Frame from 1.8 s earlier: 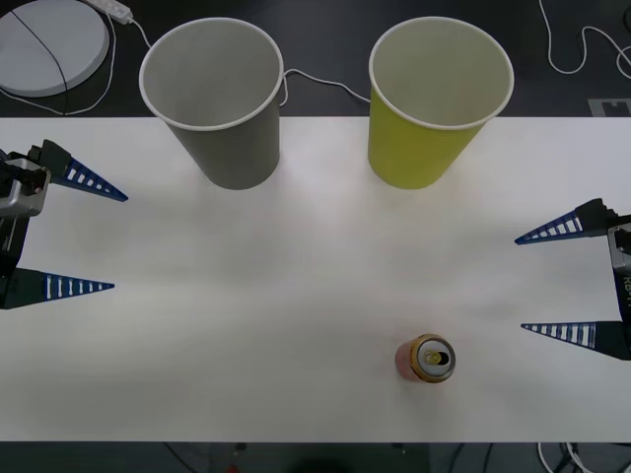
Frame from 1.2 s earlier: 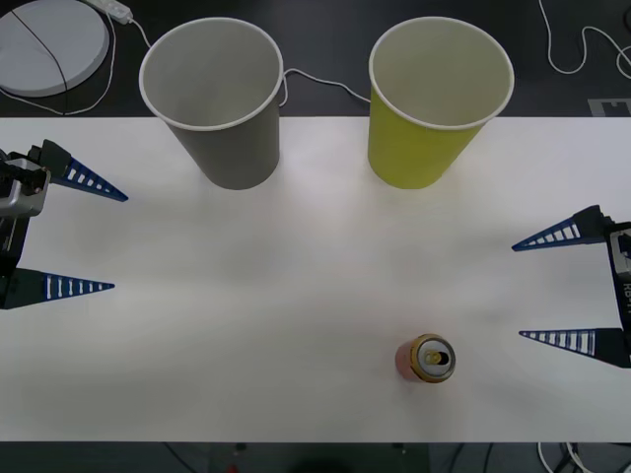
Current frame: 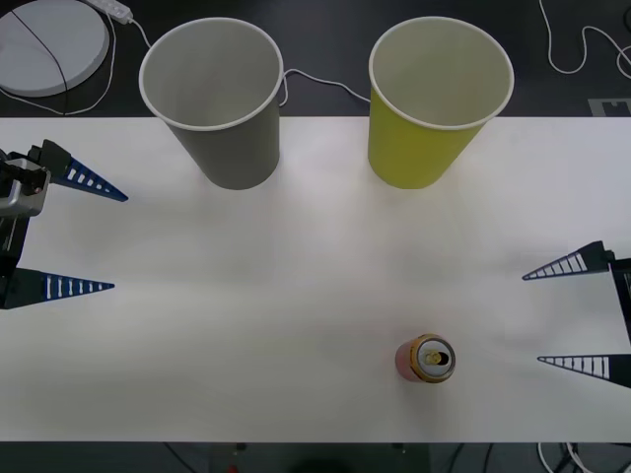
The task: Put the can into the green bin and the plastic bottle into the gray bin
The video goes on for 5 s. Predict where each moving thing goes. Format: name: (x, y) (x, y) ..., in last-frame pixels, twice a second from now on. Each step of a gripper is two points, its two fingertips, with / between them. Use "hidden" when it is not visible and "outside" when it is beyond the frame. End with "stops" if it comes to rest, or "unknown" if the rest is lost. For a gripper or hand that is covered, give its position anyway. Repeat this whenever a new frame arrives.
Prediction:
red and gold cola can: (425, 359) (425, 359) (425, 359) (425, 359) (425, 359) (425, 359) (423, 357) (421, 352) (422, 339) (432, 318) (465, 283)
robot's right gripper: (540, 356)/(525, 281) (527, 389)/(511, 314) (502, 401)/(491, 326) (472, 406)/(468, 332) (439, 389)/(444, 320) (414, 390)/(422, 323) (396, 386)/(403, 327) (395, 364)/(397, 347) (402, 355)/(402, 338) (413, 337)/(413, 319) (434, 308)/(436, 290)

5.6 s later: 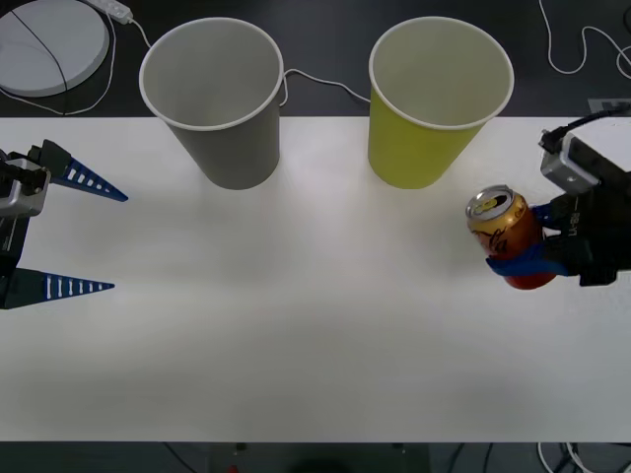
red and gold cola can: (512, 237) (538, 146) (565, 55) (507, 26) (477, 25) (451, 64) (424, 104) (430, 126) (423, 128) (420, 127) (417, 126)
robot's right gripper: (488, 255)/(492, 239) (543, 168)/(550, 156) (535, 80)/(544, 71) (485, 48)/(495, 38) (458, 46)/(469, 35) (449, 51)/(480, 12) (468, 65)/(502, 15) (505, 107)/(530, 49) (547, 177)/(545, 109) (568, 246)/(552, 166) (571, 284)/(554, 200)

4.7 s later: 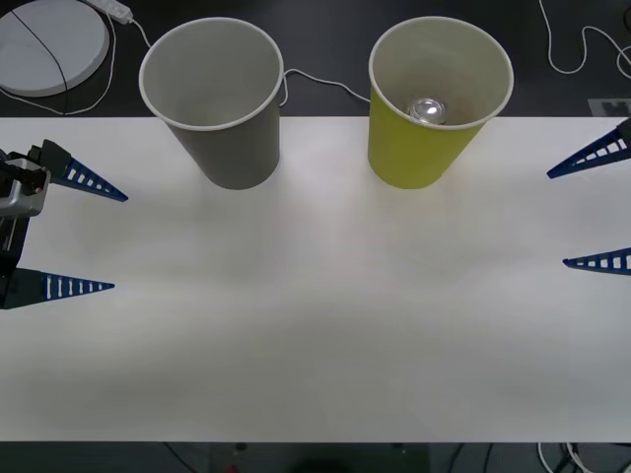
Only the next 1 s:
robot's right gripper: (568, 260)/(552, 178) (572, 297)/(554, 213) (564, 320)/(550, 237)

